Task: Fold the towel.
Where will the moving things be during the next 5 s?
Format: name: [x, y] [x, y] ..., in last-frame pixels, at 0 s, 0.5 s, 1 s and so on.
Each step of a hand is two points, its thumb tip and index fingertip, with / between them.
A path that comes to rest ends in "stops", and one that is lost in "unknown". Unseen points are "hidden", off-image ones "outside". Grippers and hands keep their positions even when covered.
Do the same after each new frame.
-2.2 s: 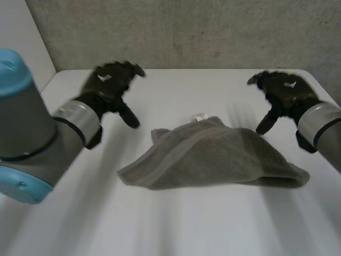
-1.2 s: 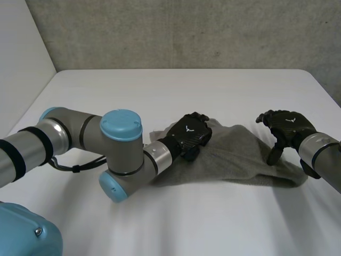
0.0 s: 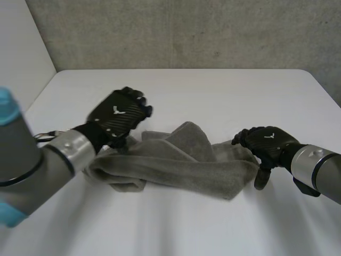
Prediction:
grey towel: [174, 163] [172, 163] [171, 164] [169, 165] [168, 165] [168, 130] [169, 87] [170, 92] [169, 129] [170, 145] [173, 146]
left hand: [124, 149]/[149, 114] [127, 154]/[148, 127] [130, 160]/[146, 139] [133, 165]/[144, 151] [137, 163]/[148, 150] [125, 115]/[134, 102] [110, 55]/[115, 43] [98, 88]/[101, 75] [102, 144]/[107, 131] [105, 164]/[110, 151] [103, 166]/[109, 153]
right hand: [258, 187]/[233, 143] [251, 185]/[229, 151] [244, 183]/[226, 159] [237, 181]/[222, 166] [238, 182]/[222, 167] [243, 123]/[231, 109] [250, 48]/[243, 36] [243, 89]/[233, 78] [240, 151]/[225, 137] [247, 174]/[231, 159] [257, 176]/[240, 163]

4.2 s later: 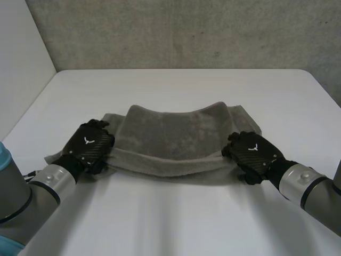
grey towel: [168, 145] [172, 146] [173, 146] [172, 135] [170, 139] [169, 152] [174, 149] [178, 147] [178, 149] [179, 150] [177, 140]
left hand: [106, 163]/[110, 150] [104, 165]/[110, 153] [104, 166]/[110, 153] [95, 142]/[101, 128] [87, 133]/[92, 120] [86, 143]/[90, 131] [92, 150]/[97, 137] [99, 157]/[104, 143] [85, 160]/[95, 142] [80, 161]/[91, 144] [61, 128]/[69, 117]
right hand: [240, 171]/[224, 154] [252, 176]/[235, 162] [256, 169]/[240, 157] [266, 136]/[252, 126] [267, 147]/[250, 132] [261, 181]/[242, 161] [275, 158]/[261, 144] [289, 135]/[281, 127] [289, 137]/[281, 129] [288, 138]/[281, 130] [300, 122]/[293, 115]

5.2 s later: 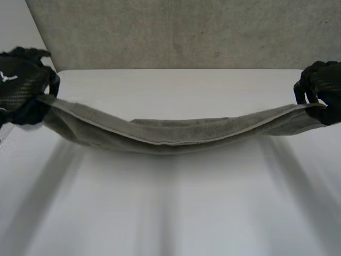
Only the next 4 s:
grey towel: [176, 132] [179, 129] [182, 88] [174, 85] [177, 137] [177, 140] [177, 142] stops
left hand: [46, 107]/[53, 97] [62, 94]/[69, 84] [75, 84]/[82, 74] [53, 63]/[62, 48] [49, 106]/[55, 100] [66, 116]/[72, 106] [83, 126]/[89, 113] [82, 128]/[85, 106] [88, 139]/[92, 113]
right hand: [309, 111]/[302, 103] [297, 96]/[289, 88] [288, 84]/[280, 76] [285, 78]/[278, 67] [306, 116]/[299, 108] [286, 121]/[279, 110] [266, 126]/[259, 112] [275, 129]/[261, 91] [282, 164]/[267, 131]

